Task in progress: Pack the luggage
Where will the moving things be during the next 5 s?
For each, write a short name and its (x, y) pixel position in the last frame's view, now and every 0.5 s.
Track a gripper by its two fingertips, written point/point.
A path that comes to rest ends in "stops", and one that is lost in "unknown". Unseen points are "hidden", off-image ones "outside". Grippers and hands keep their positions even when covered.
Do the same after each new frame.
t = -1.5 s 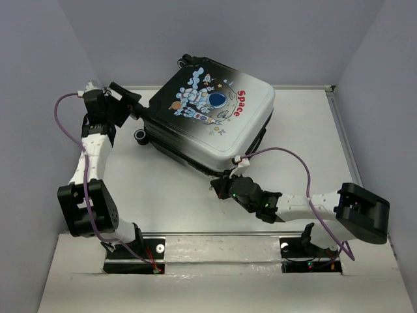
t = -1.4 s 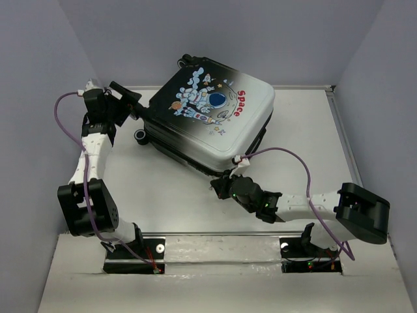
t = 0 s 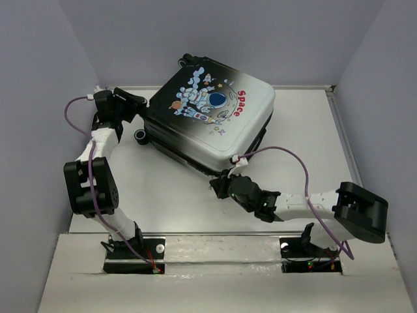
black and white suitcase with space print: (207, 116) (207, 118) (207, 119) (208, 123) (208, 123) (208, 124) (207, 124) (213, 123) (221, 128) (218, 128) (219, 124)
robot's left gripper: (138, 108)/(143, 98) (134, 107)/(140, 97) (134, 131)/(141, 122) (153, 142)/(153, 142) (163, 148)/(163, 148) (130, 105)/(144, 96) (146, 114)/(158, 105) (165, 129)/(178, 124) (206, 159)/(219, 158) (230, 173)/(243, 175) (225, 155)/(239, 156)
robot's right gripper: (209, 182)/(209, 182) (182, 169)/(182, 169) (151, 164)/(151, 164) (169, 195)/(180, 183) (246, 130)/(266, 131) (252, 116)/(271, 120) (246, 116)/(261, 119) (246, 96)/(260, 100) (240, 73)/(252, 76) (227, 69)/(236, 72) (238, 50)/(246, 50)

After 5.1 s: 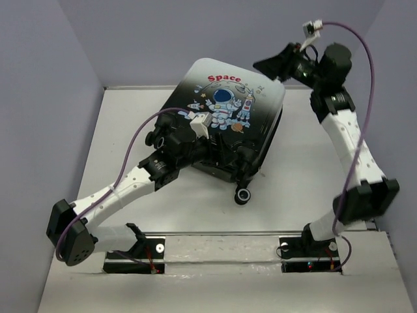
black and white suitcase with space print: (220, 123) (220, 123) (220, 123) (220, 122) (220, 121) (222, 120) (223, 118) (225, 113) (227, 121) stops
robot's left gripper: (222, 153)/(237, 155) (218, 167)/(232, 172) (230, 177)/(246, 182) (236, 178)/(249, 182) (243, 176)/(254, 179) (249, 178)/(260, 181) (246, 173)/(258, 174) (247, 159)/(265, 163) (134, 116)/(158, 111) (149, 132)/(171, 133) (158, 135)/(178, 137)
robot's right gripper: (253, 66)/(257, 64) (267, 171)/(270, 171) (255, 176)/(264, 176) (251, 174)/(255, 173) (257, 173)/(257, 173) (256, 176)/(256, 176) (236, 179)/(237, 178) (231, 166)/(232, 166) (237, 179)/(238, 179) stops

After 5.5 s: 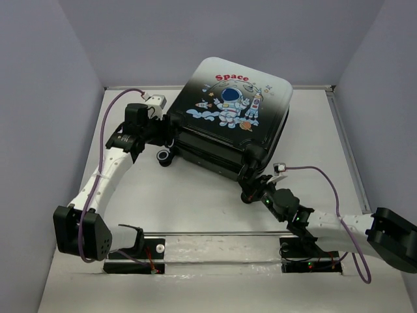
black and white suitcase with space print: (227, 123) (239, 122) (259, 121) (247, 120) (245, 125) (245, 125) (238, 125) (228, 122) stops
robot's left gripper: (162, 135)/(174, 136) (183, 139)/(194, 140) (215, 155)/(225, 155) (197, 152)/(207, 151) (200, 163)/(210, 163) (202, 164)/(211, 164) (215, 171)/(225, 171) (224, 172)/(234, 172) (227, 171)/(237, 171) stops
robot's right gripper: (238, 181)/(239, 181) (249, 176)/(249, 176) (218, 168)/(219, 168) (193, 166)/(194, 166) (195, 188)/(212, 180) (276, 113)/(298, 118) (272, 104)/(288, 107) (259, 90)/(276, 91) (253, 138)/(256, 136) (221, 195)/(230, 188) (218, 179)/(223, 176)

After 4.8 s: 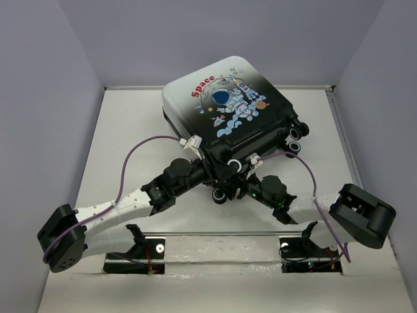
robot's right gripper: (218, 182)/(226, 177) (217, 179)/(217, 179) (218, 184)/(224, 181) (220, 180)/(230, 176) (217, 178)/(222, 175) (213, 180)/(220, 177) (217, 181)/(224, 180) (218, 182)/(225, 179) (217, 182)/(222, 180) stops

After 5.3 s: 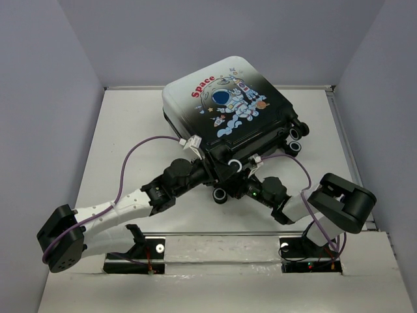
robot's left gripper: (227, 169)/(236, 168) (225, 169)/(235, 167) (215, 160)/(225, 158) (215, 171)/(224, 169) (213, 171)/(223, 170) (210, 170)/(221, 168) (202, 168)/(212, 167) (196, 185)/(202, 184) (199, 176)/(209, 176) (202, 173)/(205, 173) (192, 173)/(194, 173)
robot's right gripper: (218, 182)/(219, 181) (213, 182)/(213, 182) (200, 175)/(200, 175) (203, 188)/(213, 181) (209, 180)/(225, 170) (206, 175)/(221, 165) (205, 168)/(219, 160) (202, 167)/(217, 158) (201, 169)/(215, 159) (199, 171)/(213, 160) (205, 171)/(218, 162)

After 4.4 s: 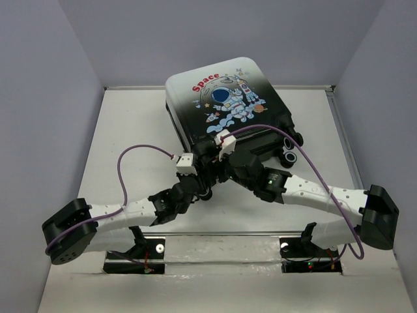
black and white suitcase with space print: (231, 121) (225, 123) (220, 125) (220, 125) (220, 125) (220, 125) (228, 127) (235, 130) stops
robot's left gripper: (201, 173)/(206, 173) (197, 172)/(199, 172) (178, 176)/(180, 176) (180, 176)/(181, 175) (179, 174)/(179, 174) (179, 173)/(179, 173) (183, 172)/(183, 172) (182, 170)/(182, 170) (208, 188)/(218, 194) (218, 188)/(227, 193) (221, 186)/(221, 186)
robot's right gripper: (199, 170)/(213, 160) (203, 173)/(216, 163) (212, 164)/(223, 156) (175, 179)/(194, 166) (177, 174)/(197, 164) (179, 167)/(194, 161) (198, 175)/(215, 167) (224, 182)/(241, 173) (223, 182)/(239, 173) (221, 182)/(237, 172) (216, 181)/(232, 172)

